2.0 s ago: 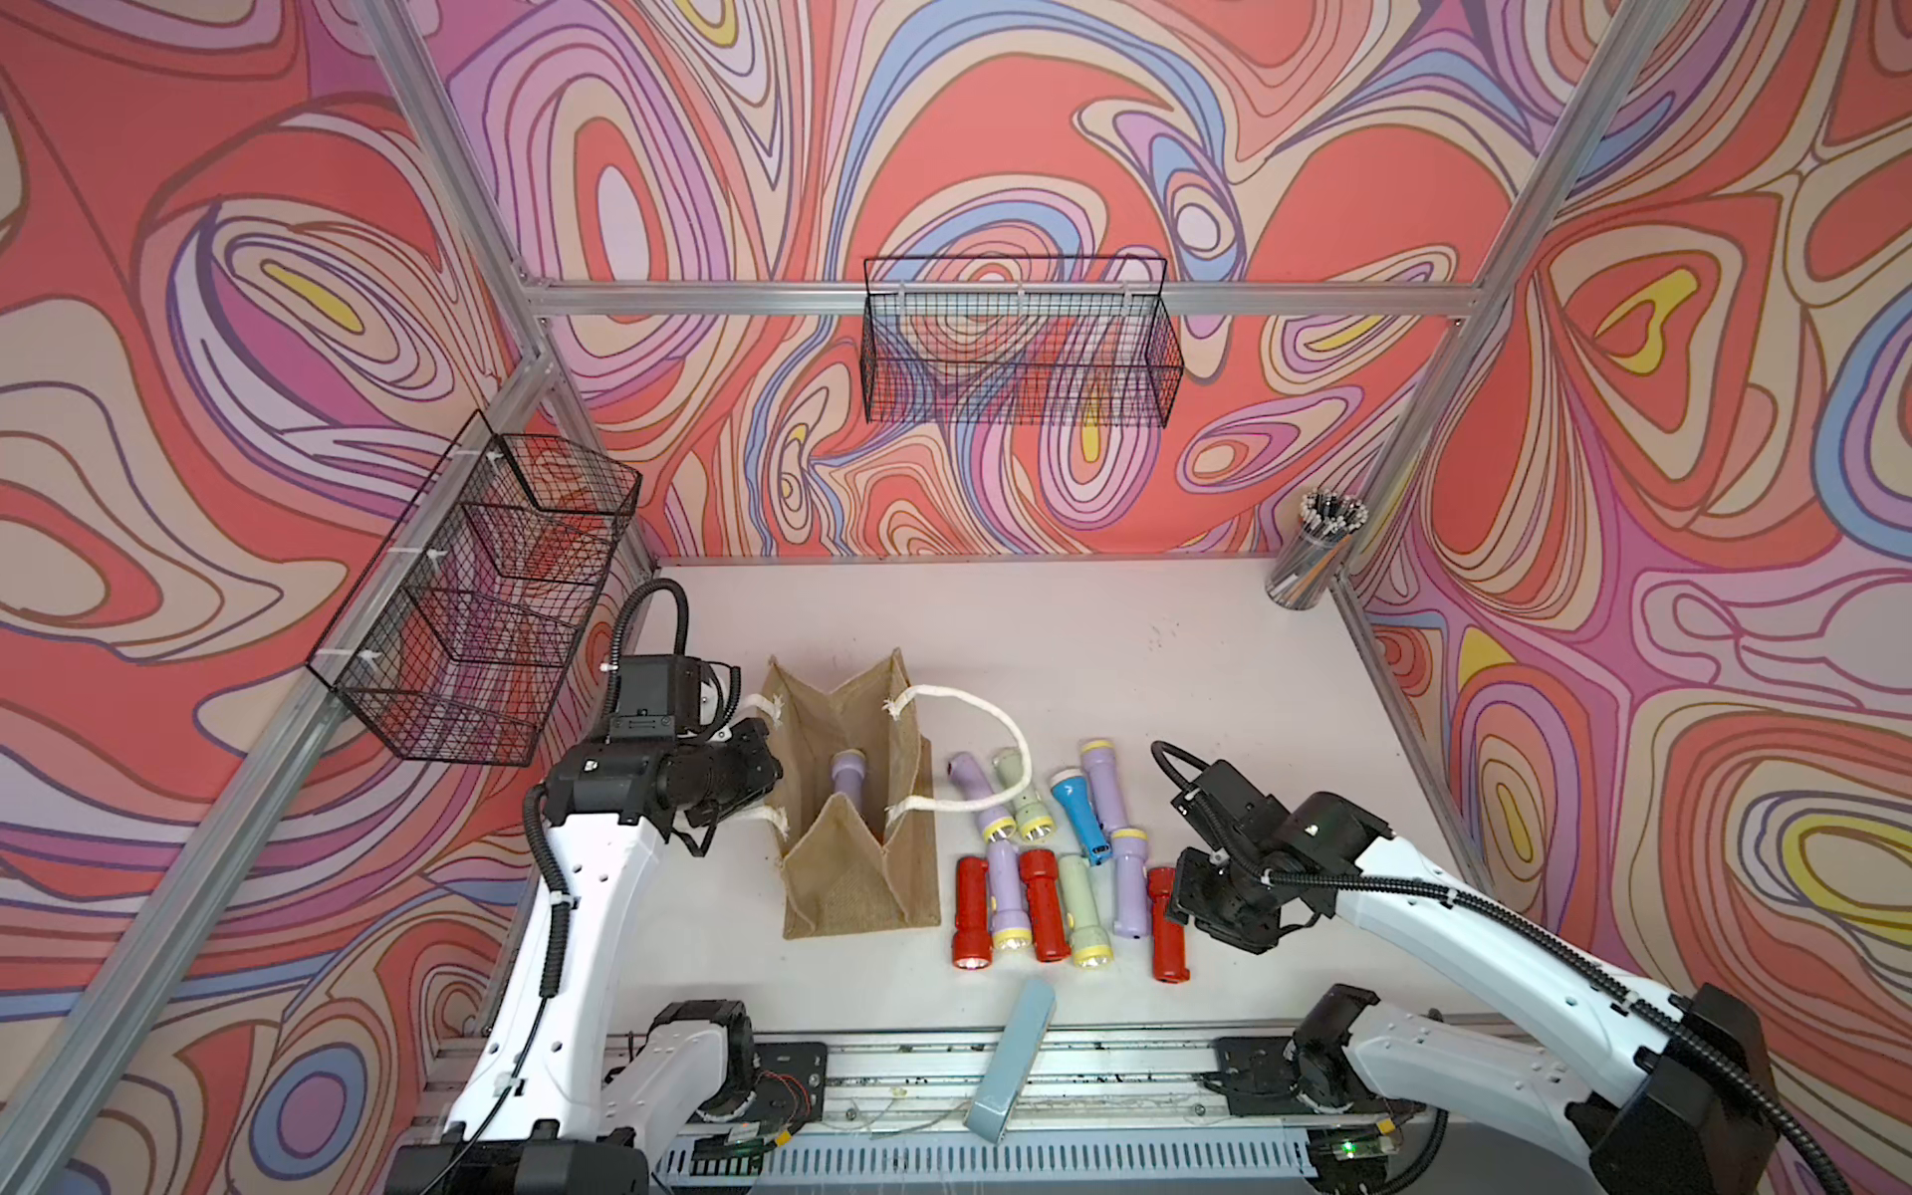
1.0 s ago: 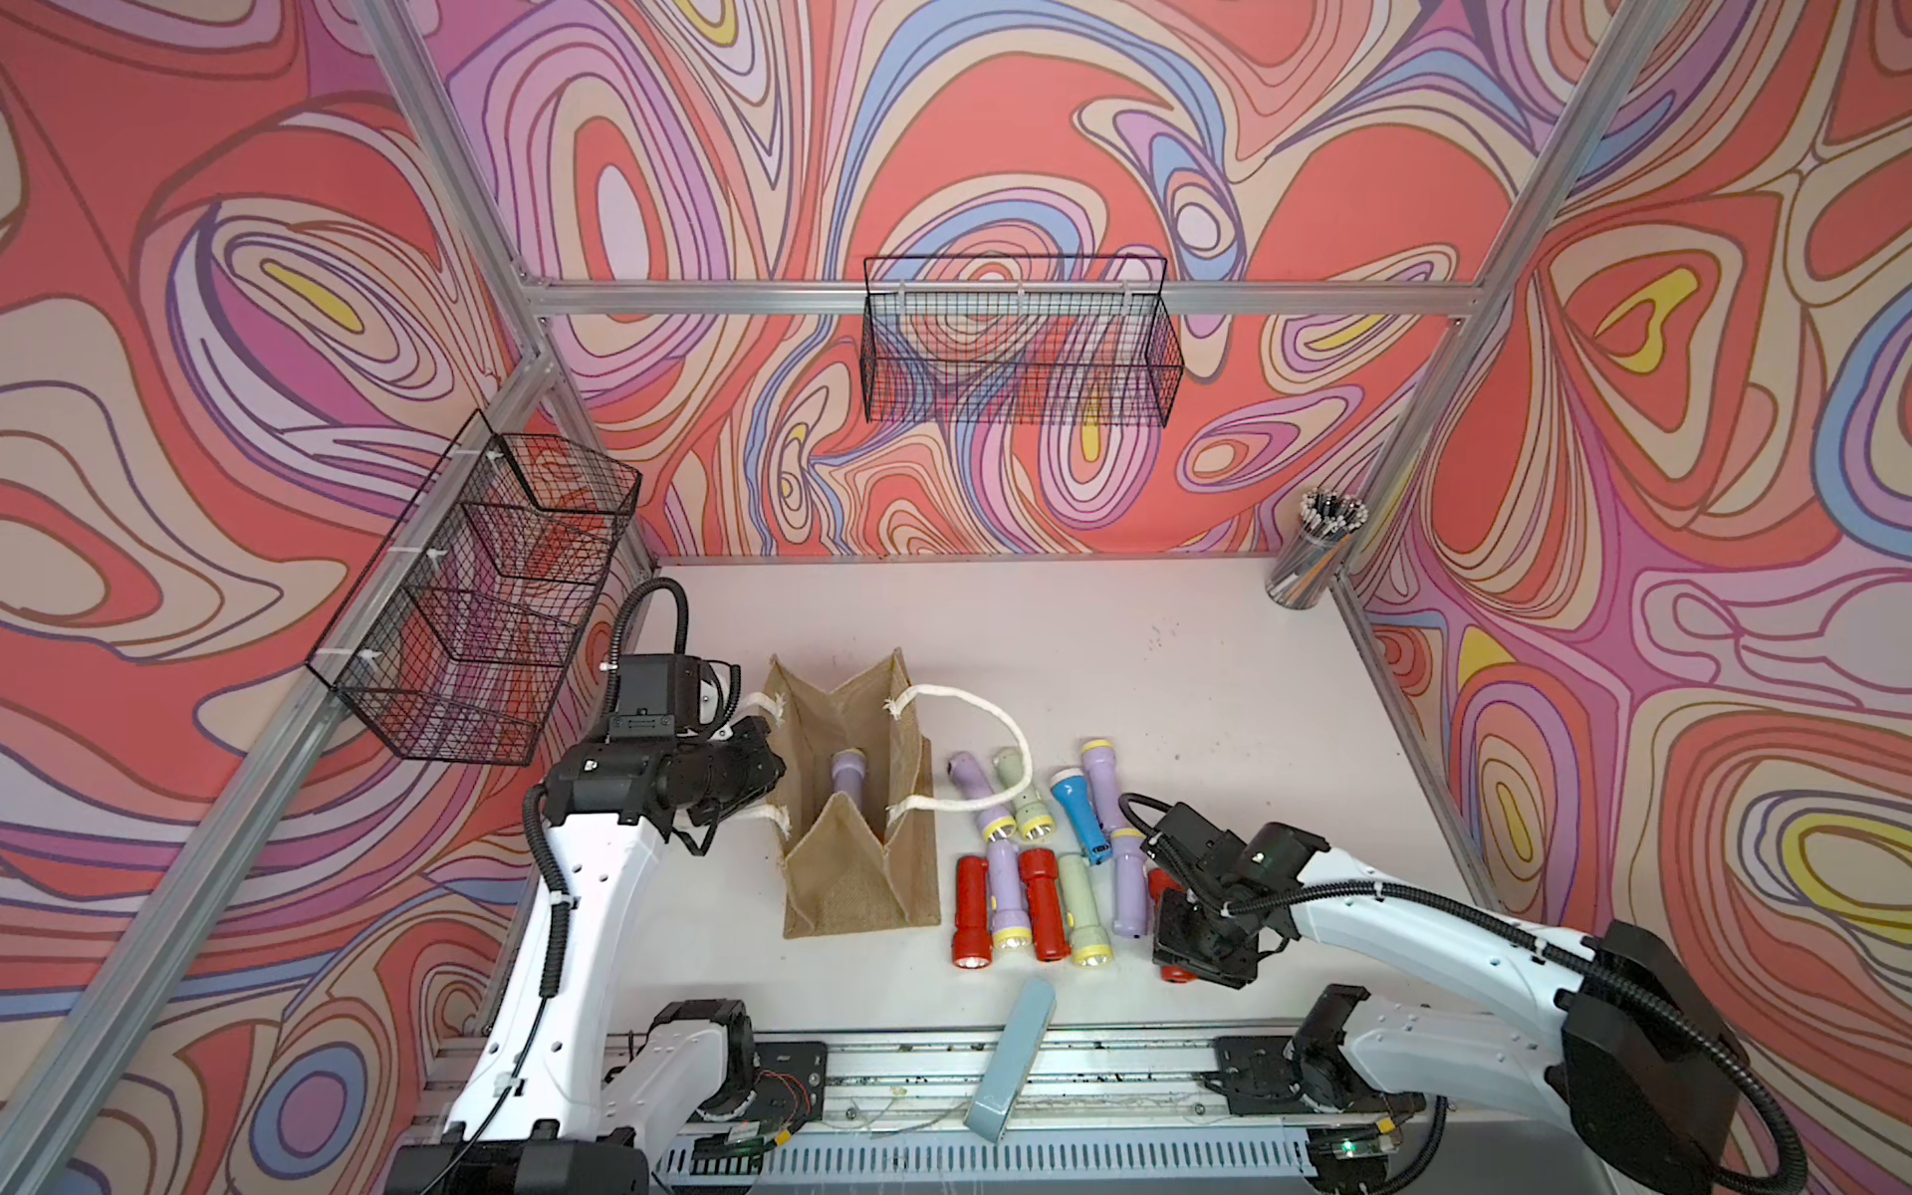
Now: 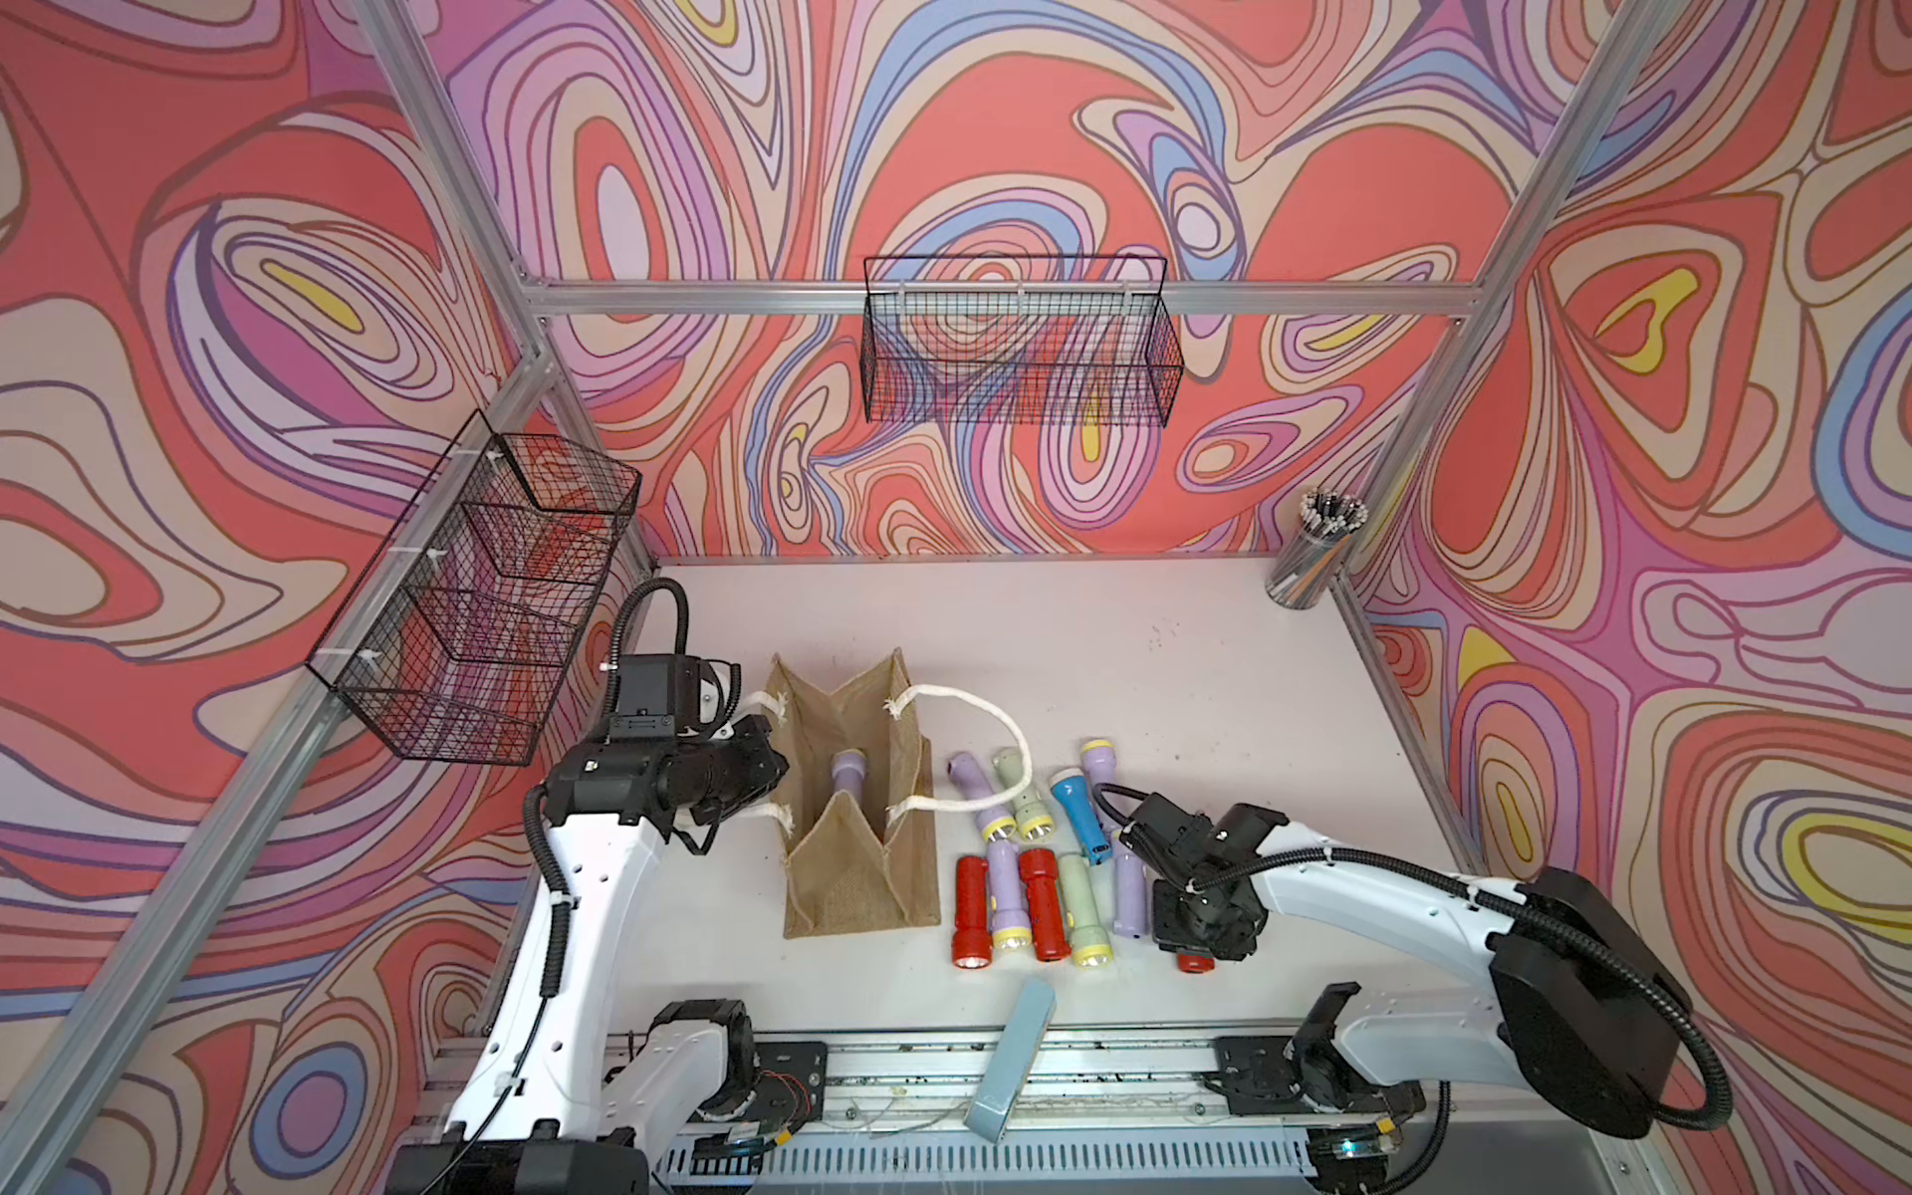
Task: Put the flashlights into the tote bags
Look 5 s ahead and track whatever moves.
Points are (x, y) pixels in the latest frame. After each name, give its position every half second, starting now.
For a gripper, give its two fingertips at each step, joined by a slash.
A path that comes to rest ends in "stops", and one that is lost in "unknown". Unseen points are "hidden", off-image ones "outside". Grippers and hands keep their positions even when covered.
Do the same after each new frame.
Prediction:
red flashlight: (1183, 914) (1183, 908) (1107, 742) (975, 639) (870, 670) (837, 727) (845, 767) (856, 800) (857, 807) (842, 819) (840, 819)
robot's right gripper: (1172, 942)/(1205, 946) (1175, 934)/(1203, 937) (1131, 755)/(1160, 759) (939, 658)/(964, 659) (817, 713)/(840, 710) (808, 761)/(829, 752) (843, 808)/(863, 797) (864, 850)/(885, 839) (860, 852)/(888, 837) (831, 821)/(863, 807) (861, 696)/(894, 686)

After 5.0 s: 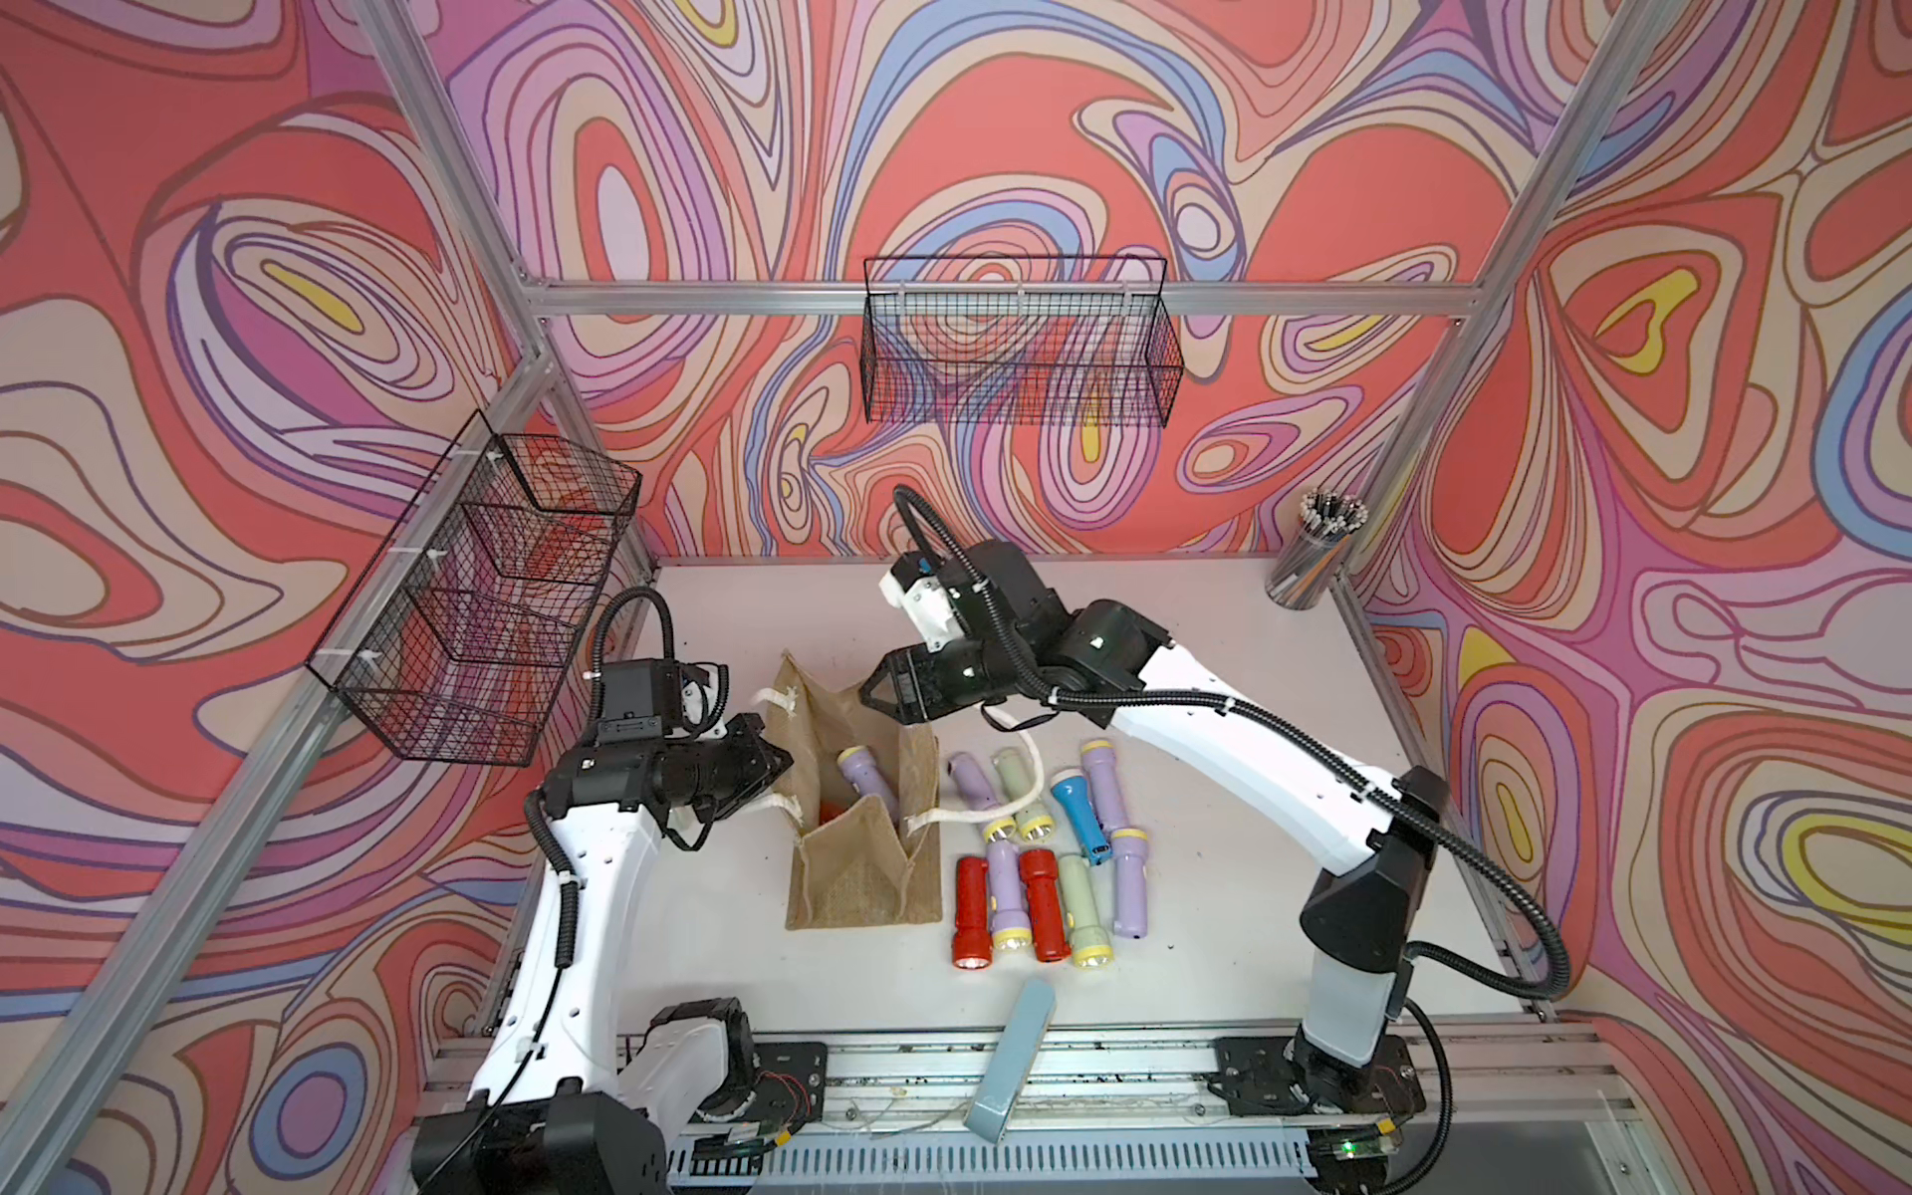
purple flashlight: (1129, 881) (1129, 881) (1129, 881) (1129, 881) (1129, 881) (1127, 881) (1117, 798) (1047, 664) (958, 688) (866, 753) (869, 765)
robot's right gripper: (861, 696)/(894, 686) (1022, 679)/(1061, 674) (1126, 794)/(1170, 796) (1110, 869)/(1151, 877) (1112, 898)/(1151, 909) (1113, 903)/(1139, 910) (1122, 822)/(1150, 826) (1038, 672)/(1065, 674) (897, 699)/(923, 693) (854, 780)/(877, 770) (865, 795)/(889, 785)

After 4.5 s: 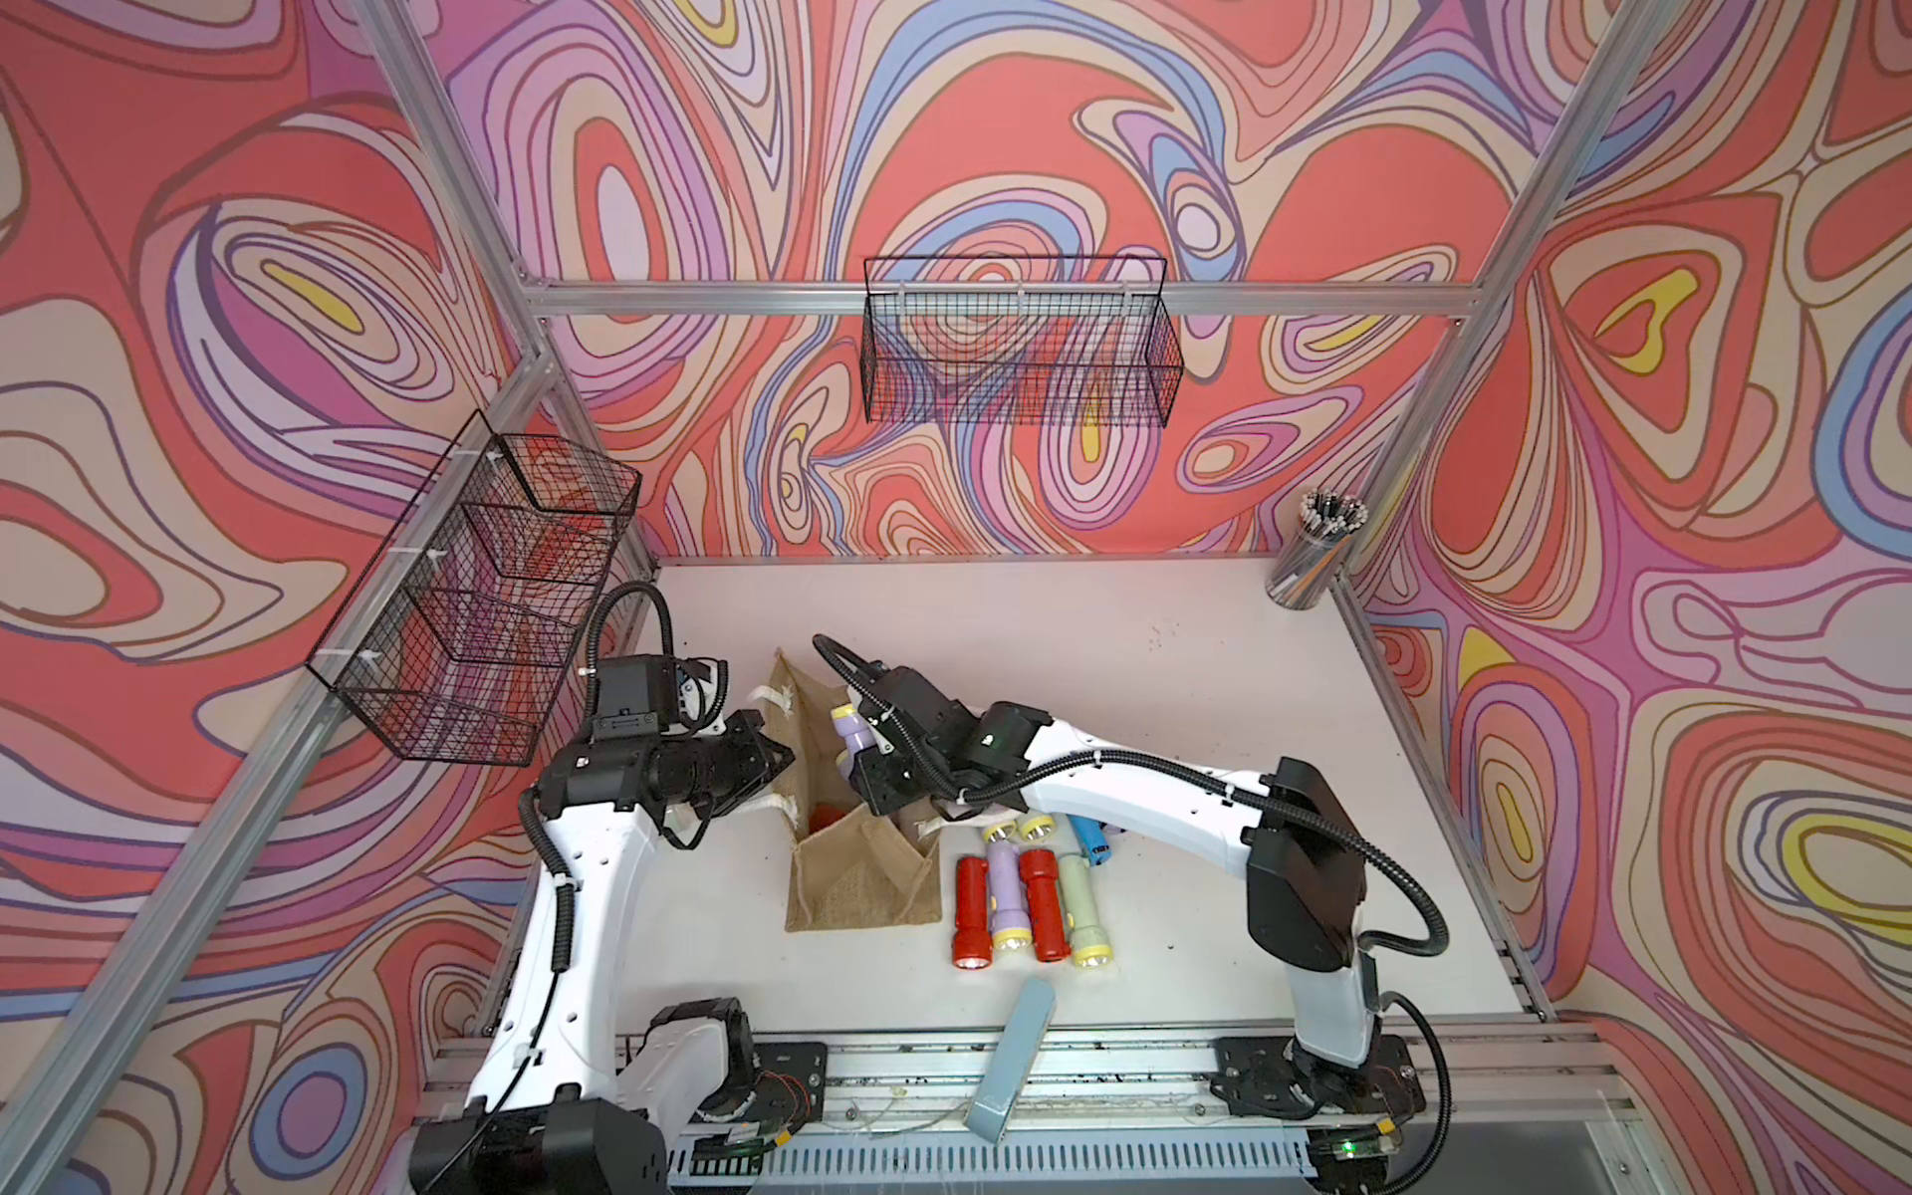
purple flashlight: (866, 753) (869, 765) (871, 778) (870, 787) stops
robot's right gripper: (854, 780)/(877, 770) (865, 795)/(889, 785) (877, 817)/(900, 807) (886, 827)/(909, 817) (874, 813)/(907, 799) (886, 746)/(917, 733) (1010, 659)/(1044, 652) (1110, 730)/(1149, 726) (1104, 780)/(1148, 778) (1096, 808)/(1138, 808) (1101, 811)/(1130, 812)

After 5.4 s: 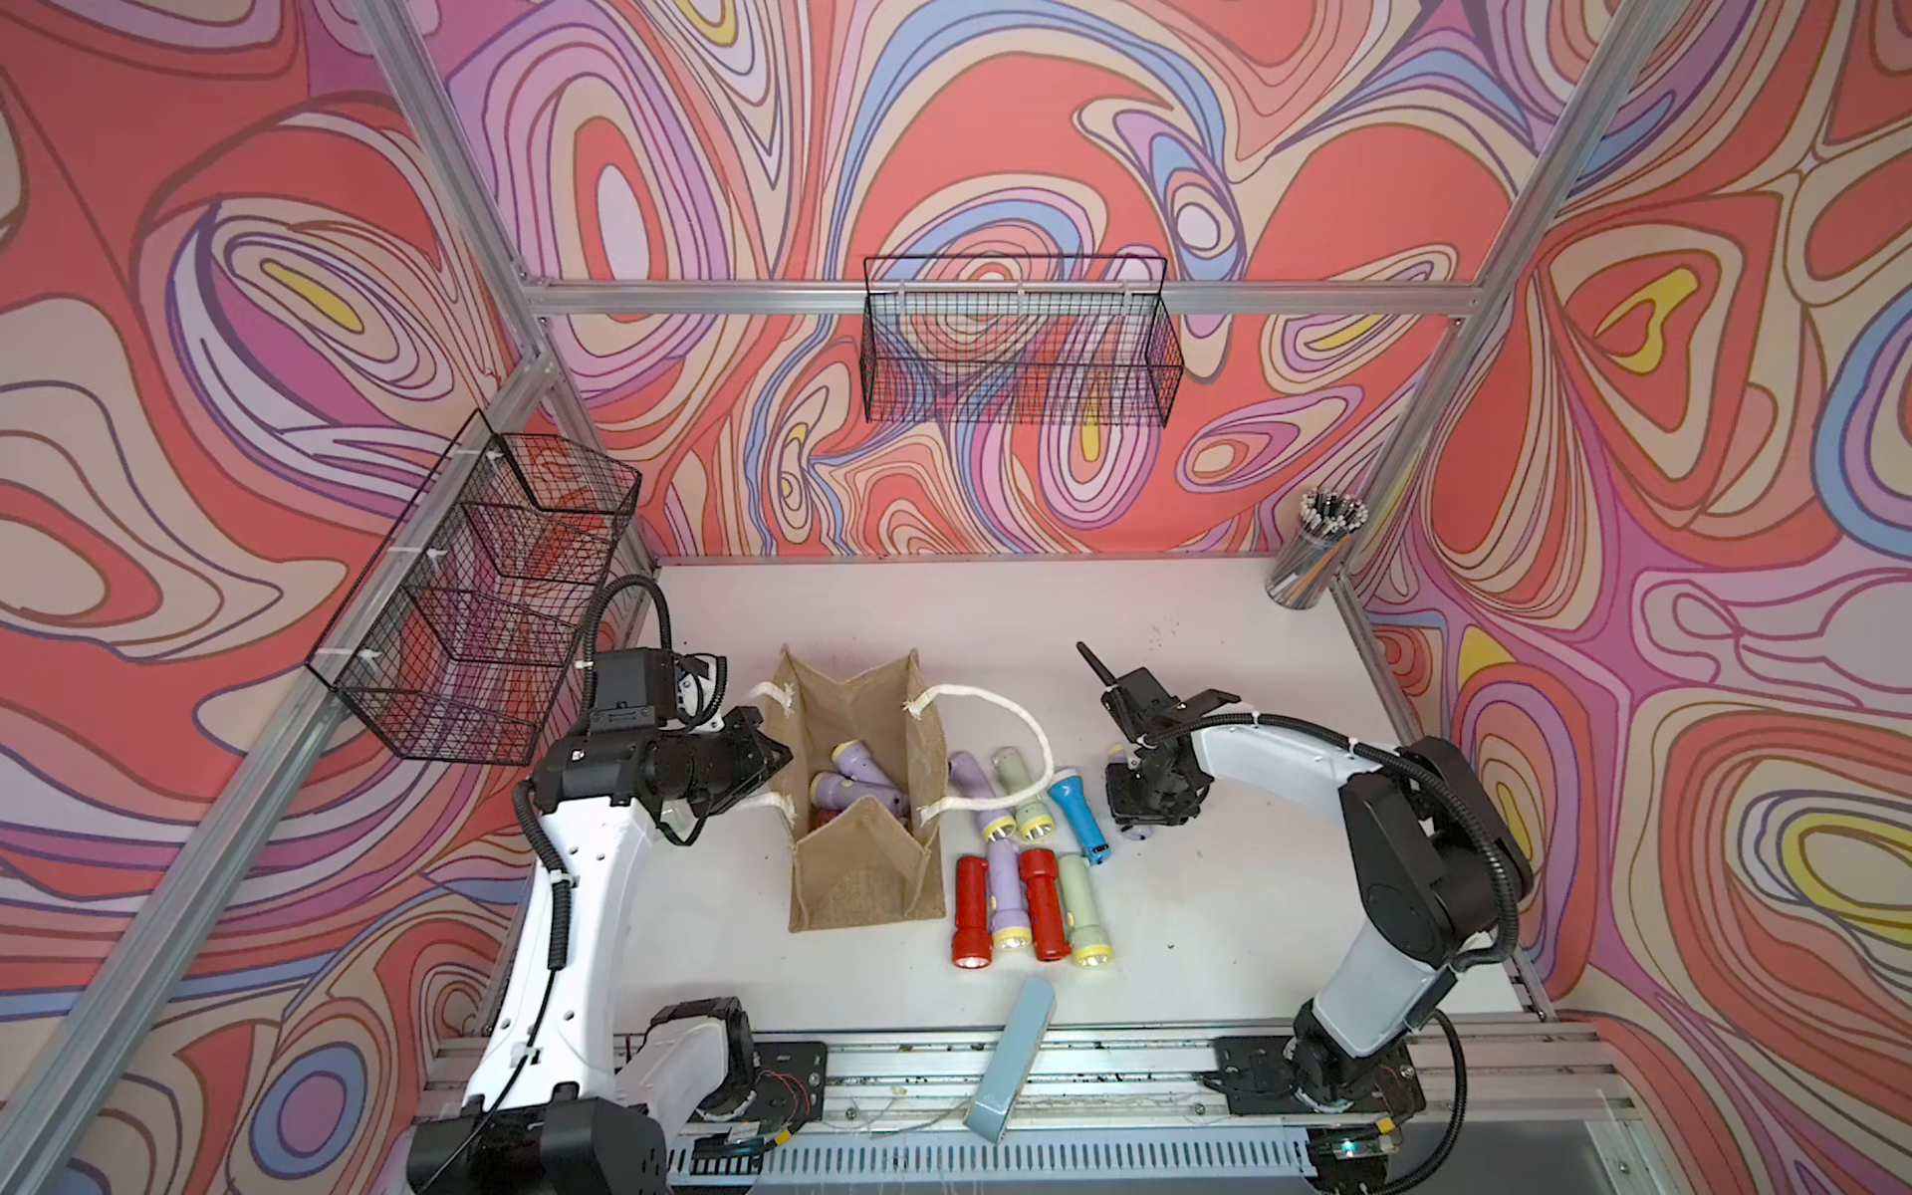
purple flashlight: (1129, 789) (1051, 740) (974, 691) (908, 661) (889, 713) (870, 764) (876, 776) (878, 777) (878, 777) (884, 774) (902, 774)
robot's right gripper: (1121, 819)/(1144, 819) (1132, 707)/(1157, 710) (1016, 670)/(1042, 668) (883, 710)/(907, 703) (844, 766)/(866, 756) (860, 815)/(881, 804) (901, 833)/(923, 821) (907, 840)/(928, 827) (898, 843)/(919, 831) (875, 815)/(906, 798) (892, 725)/(930, 707)

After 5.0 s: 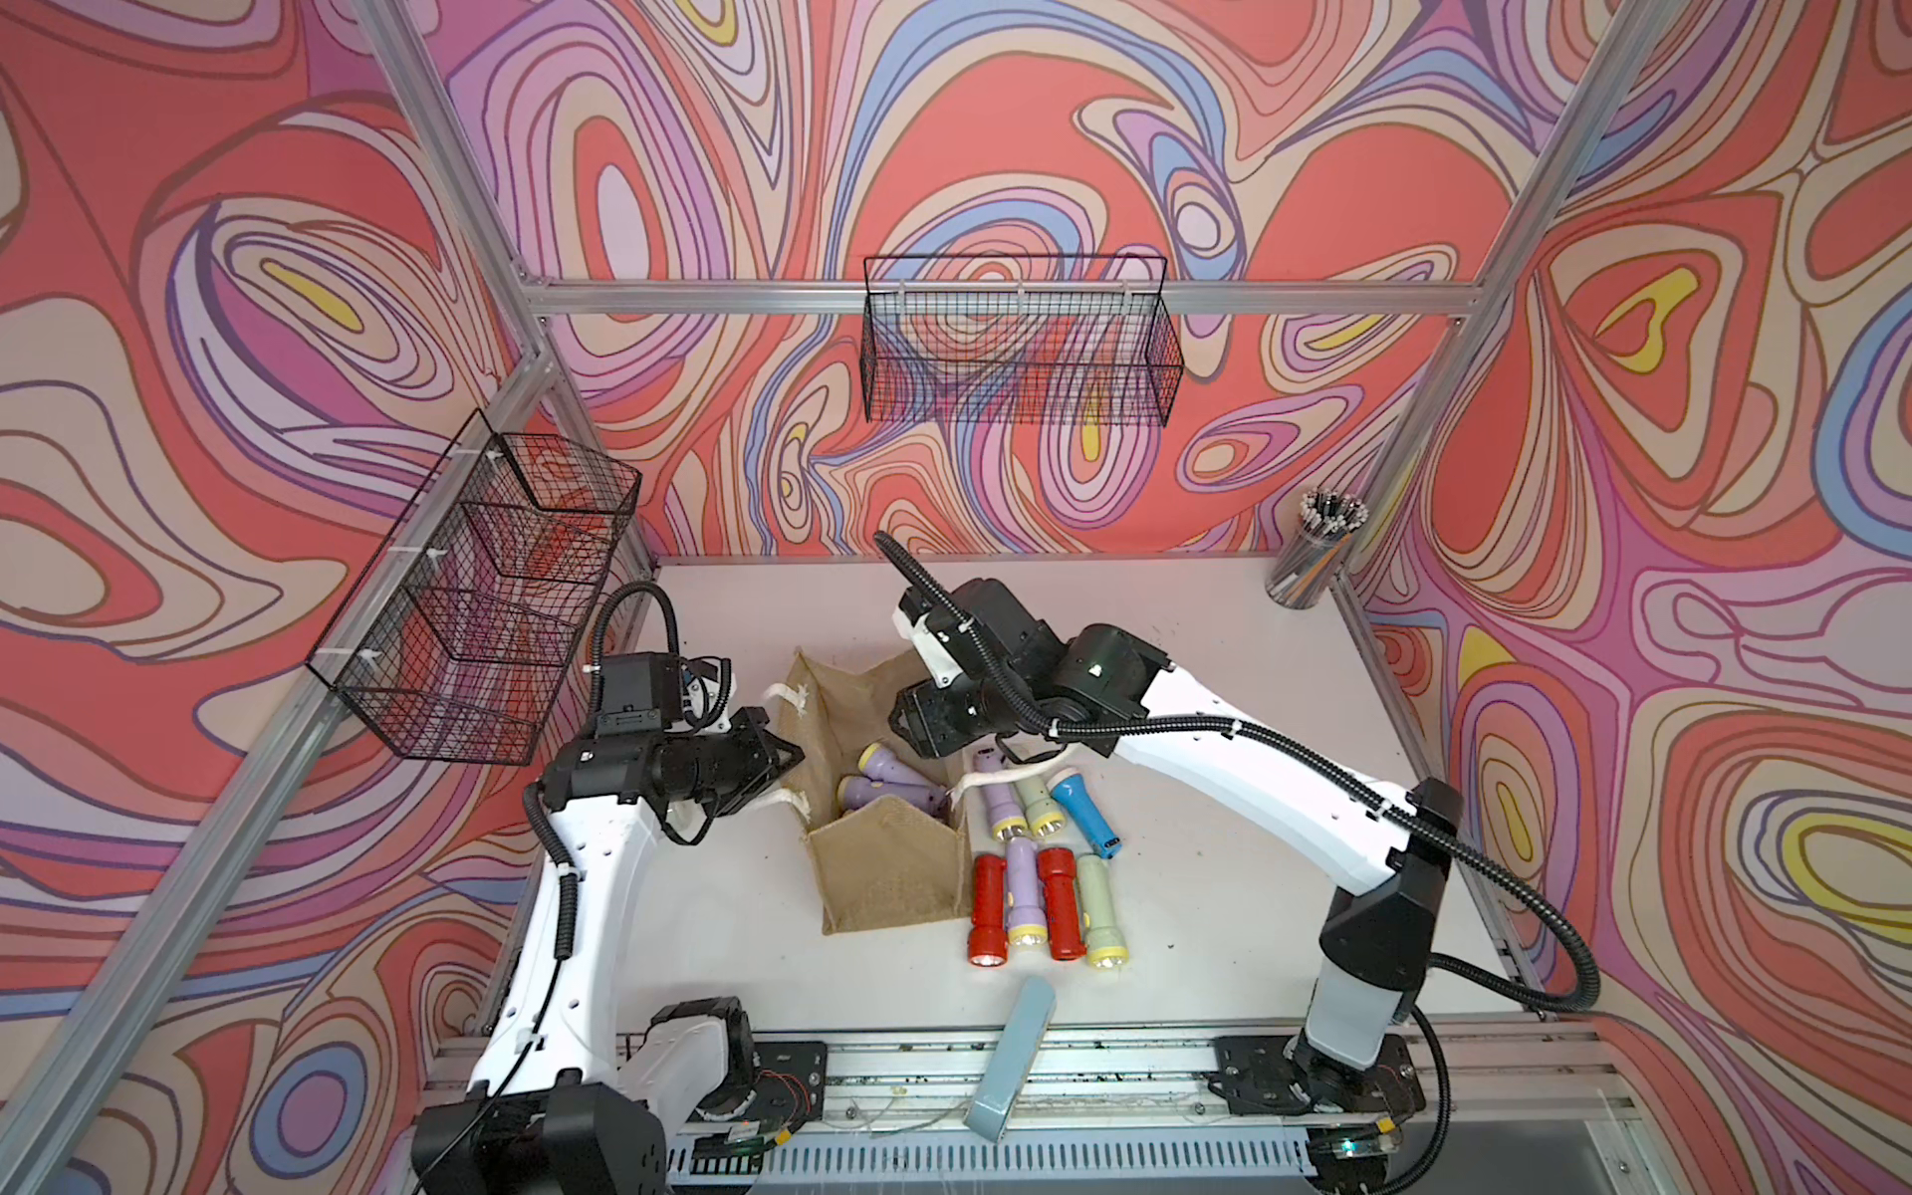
blue flashlight: (1084, 813) (1084, 813) (1084, 813) (1084, 813) (1084, 813) hidden hidden hidden (1039, 634) (877, 671) (873, 723)
robot's right gripper: (892, 725)/(930, 707) (967, 687)/(1006, 674) (1142, 724)/(1179, 727) (1108, 793)/(1140, 795) (1083, 829)/(1113, 827) (1090, 838)/(1112, 836) (1111, 834)/(1130, 831) (1140, 729)/(1162, 729) (1021, 662)/(1042, 662) (845, 715)/(864, 709) (834, 773)/(852, 766)

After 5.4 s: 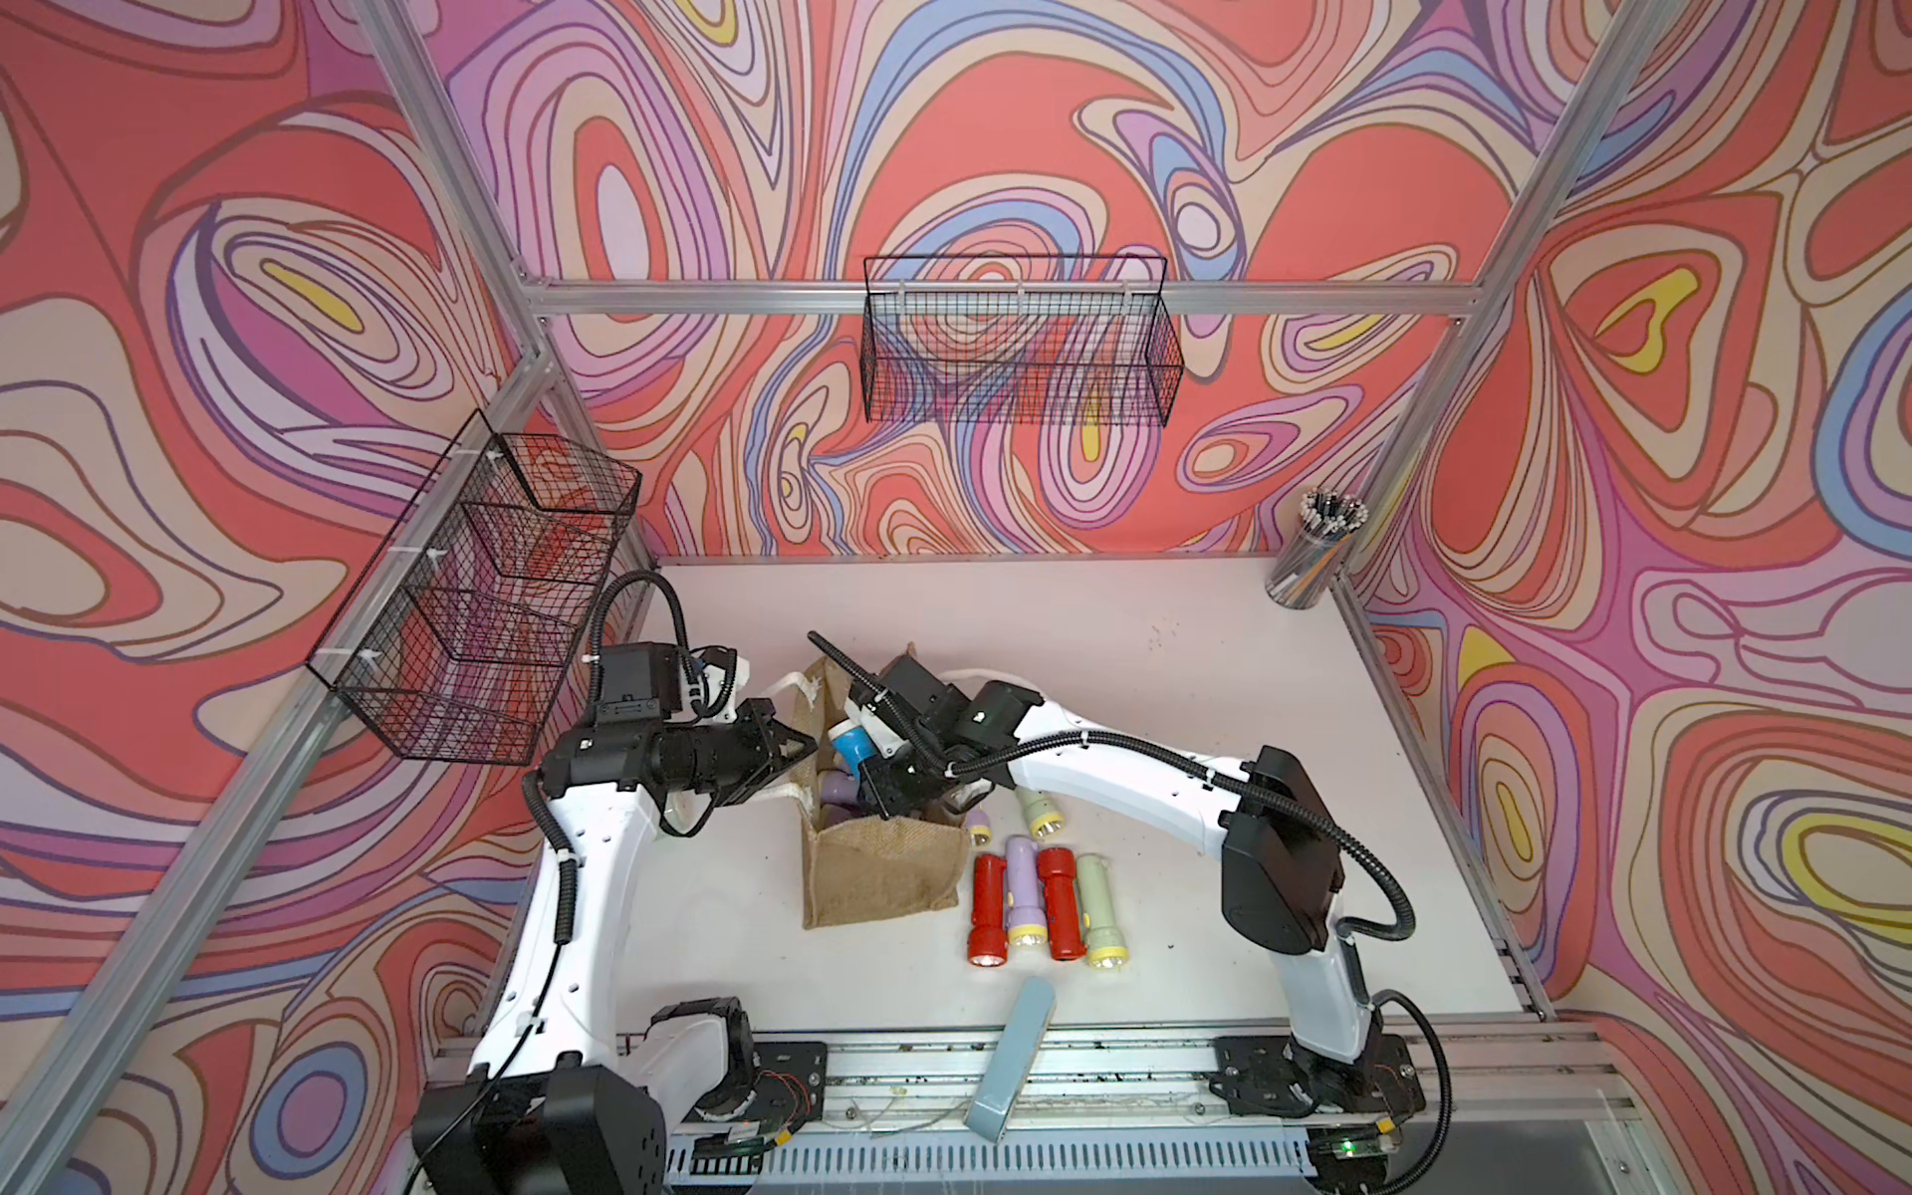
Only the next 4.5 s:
robot's right gripper: (864, 803)/(881, 795) (878, 830)/(896, 822) (875, 829)/(895, 820) (847, 772)/(879, 756) (925, 702)/(964, 684) (1121, 681)/(1163, 683) (1082, 763)/(1116, 770) (1028, 756)/(1056, 762) (1008, 774)/(1038, 774) (1013, 788)/(1039, 783)

